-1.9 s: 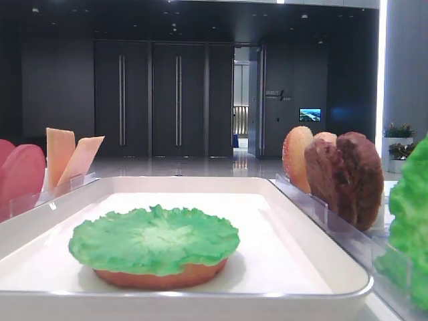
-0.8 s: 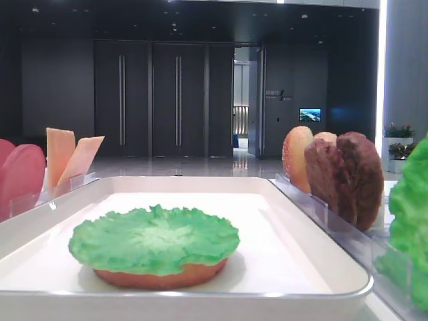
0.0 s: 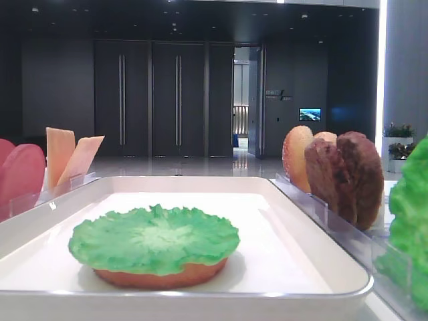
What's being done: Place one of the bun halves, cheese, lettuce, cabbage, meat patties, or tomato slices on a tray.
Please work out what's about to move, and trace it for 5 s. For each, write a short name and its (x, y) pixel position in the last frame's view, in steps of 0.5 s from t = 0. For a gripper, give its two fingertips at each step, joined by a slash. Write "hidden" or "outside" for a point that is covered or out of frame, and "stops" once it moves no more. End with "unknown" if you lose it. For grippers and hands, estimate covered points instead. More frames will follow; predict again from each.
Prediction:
red tomato slice: (21, 184) (21, 184) (21, 184) (21, 184) (21, 184) (21, 184) (21, 184) (21, 184) (20, 184) (21, 168) (59, 111)
black robot gripper: outside outside outside outside (51, 114)/(0, 112) (61, 132)/(1, 129) (65, 153)/(1, 147) (53, 166)/(4, 160) (35, 167)/(13, 163) (30, 150)/(15, 147) (68, 94)/(53, 94)

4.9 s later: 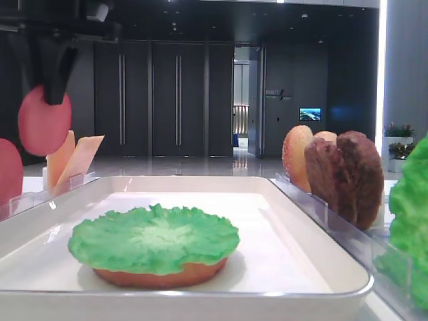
red tomato slice: (44, 120) (107, 82) (156, 66) (158, 120) (161, 173) (180, 188) (193, 191) (190, 196) (185, 200) (175, 215) (166, 231)
green lettuce leaf: (154, 240) (154, 240) (154, 240) (154, 240) (154, 240) (165, 240) (173, 240) stops
bottom bun half: (159, 265) (159, 265) (159, 265) (159, 265) (159, 265) (169, 265) (176, 265) stops
black robot gripper: (54, 104)/(40, 102) (110, 61)/(94, 66) (153, 42)/(136, 51) (153, 92)/(134, 103) (153, 142)/(133, 155) (169, 158)/(150, 173) (181, 161)/(162, 177) (179, 167)/(159, 182) (175, 173)/(150, 192) (174, 151)/(127, 191) (144, 67)/(81, 126)

